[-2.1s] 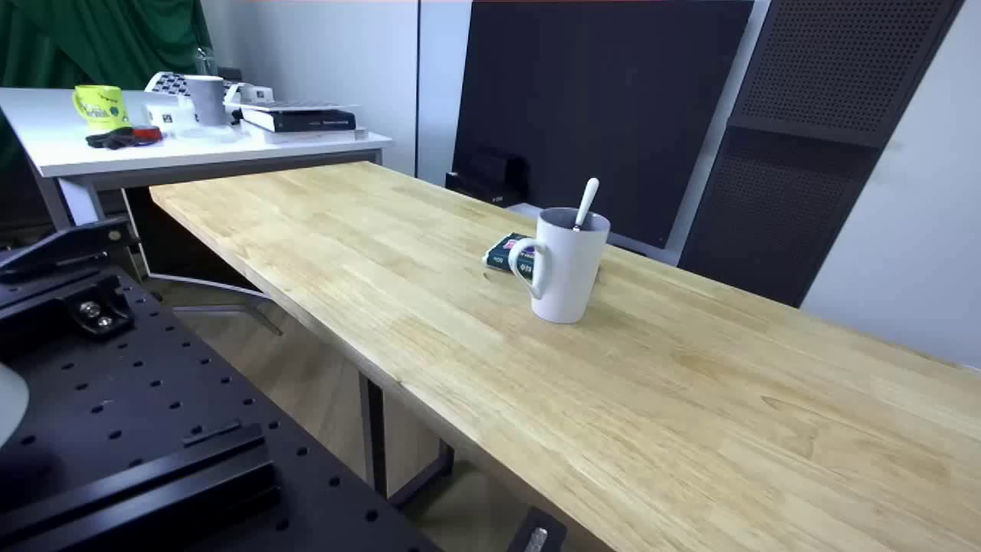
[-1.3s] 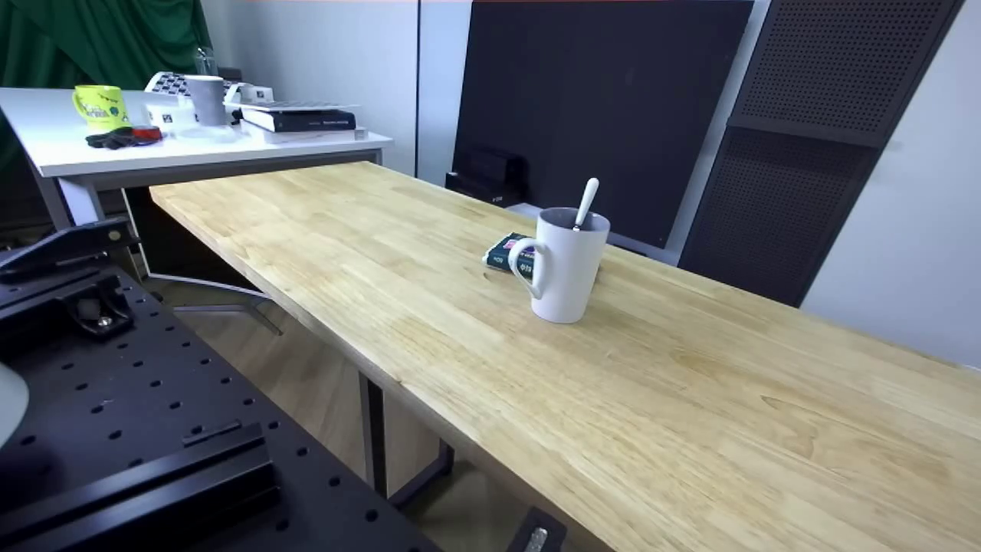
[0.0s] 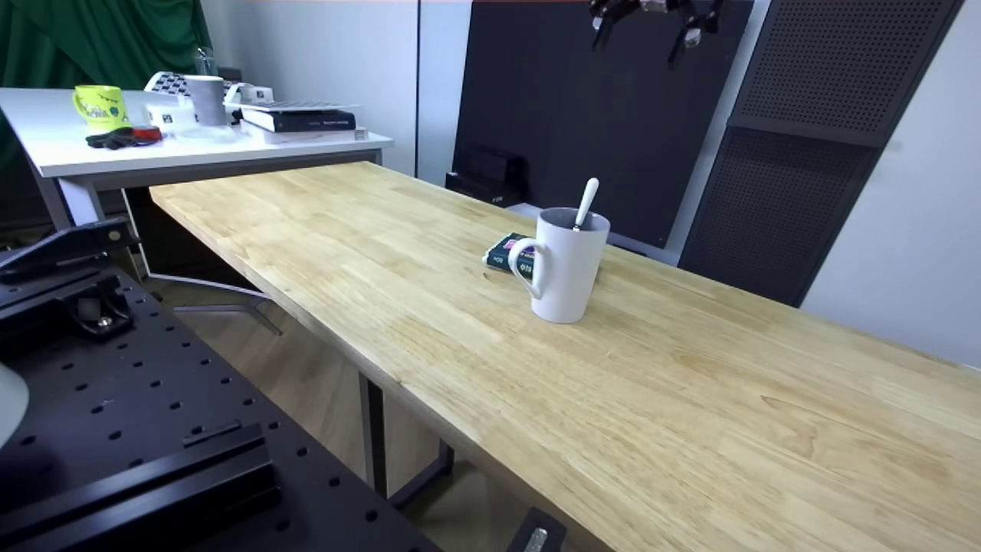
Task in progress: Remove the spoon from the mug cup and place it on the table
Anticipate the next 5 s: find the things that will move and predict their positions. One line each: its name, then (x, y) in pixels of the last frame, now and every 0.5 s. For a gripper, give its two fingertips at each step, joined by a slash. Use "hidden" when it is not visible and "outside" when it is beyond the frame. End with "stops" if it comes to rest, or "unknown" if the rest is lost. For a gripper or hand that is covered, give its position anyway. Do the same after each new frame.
black two-finger robot gripper: (595, 49)/(671, 66) (591, 104)/(662, 124) (584, 121)/(653, 143) (581, 128)/(650, 151) (579, 133)/(648, 156) (566, 160)/(632, 186) (554, 183)/(620, 209) (553, 187)/(622, 211) (554, 186)/(625, 208) (555, 190)/(612, 207) (564, 201)/(589, 208)

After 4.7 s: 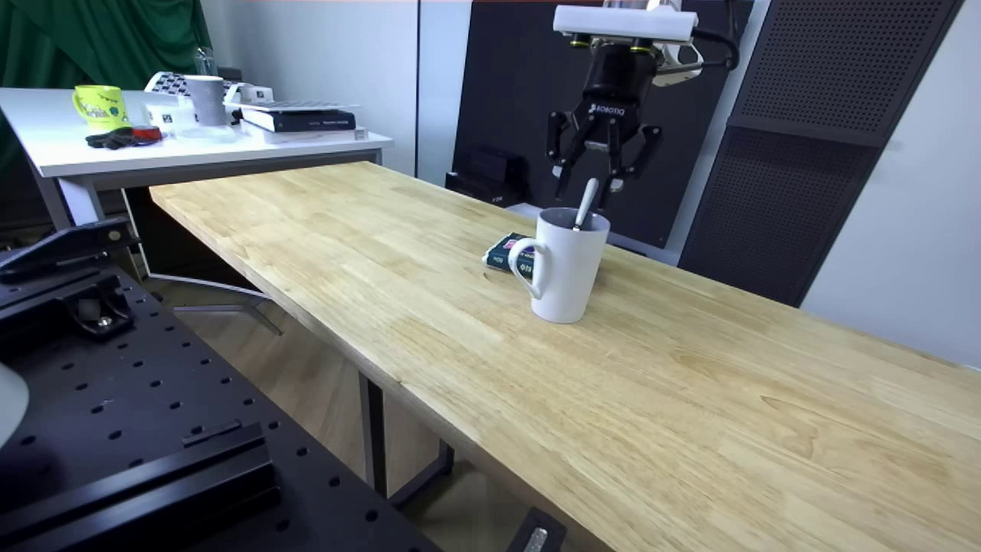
white-handled metal spoon: (572, 244) (569, 242) (572, 244) (572, 244) (572, 244) (573, 242) (573, 209) (577, 118) (563, 55) (493, 94) (436, 159)
black two-finger robot gripper: (556, 196)/(599, 209) (571, 205)/(581, 207) (568, 204)/(581, 209) (552, 196)/(603, 208) (560, 195)/(610, 205) (573, 196)/(601, 201) (579, 166)/(591, 169) (575, 117)/(590, 120) outside (489, 59)/(504, 62) (435, 136)/(451, 141)

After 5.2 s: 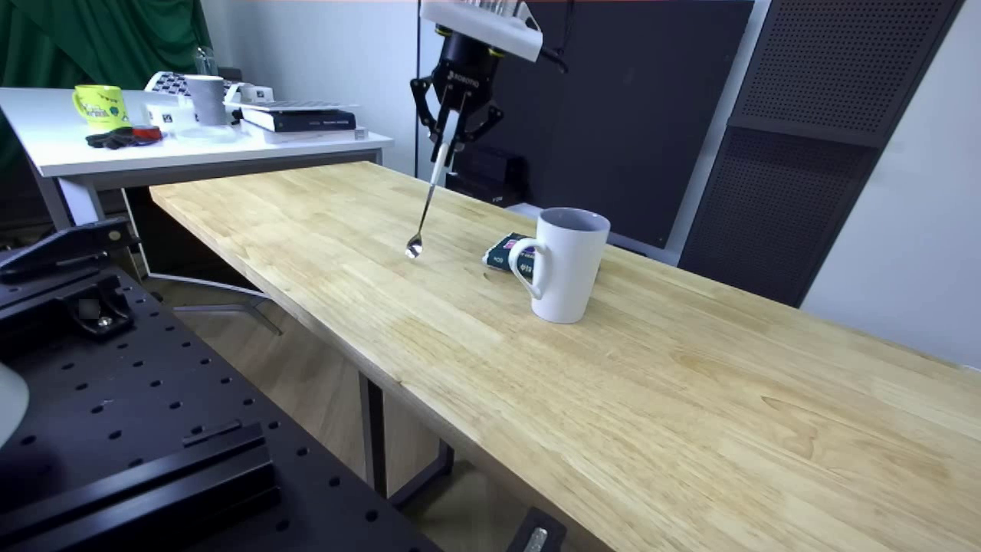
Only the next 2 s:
white-handled metal spoon: (434, 182) (439, 203) (449, 236) (442, 261) (440, 268)
black two-finger robot gripper: (434, 161)/(449, 166) (444, 175)/(456, 180) (455, 205)/(468, 209) (447, 238)/(460, 241) (443, 247)/(457, 250)

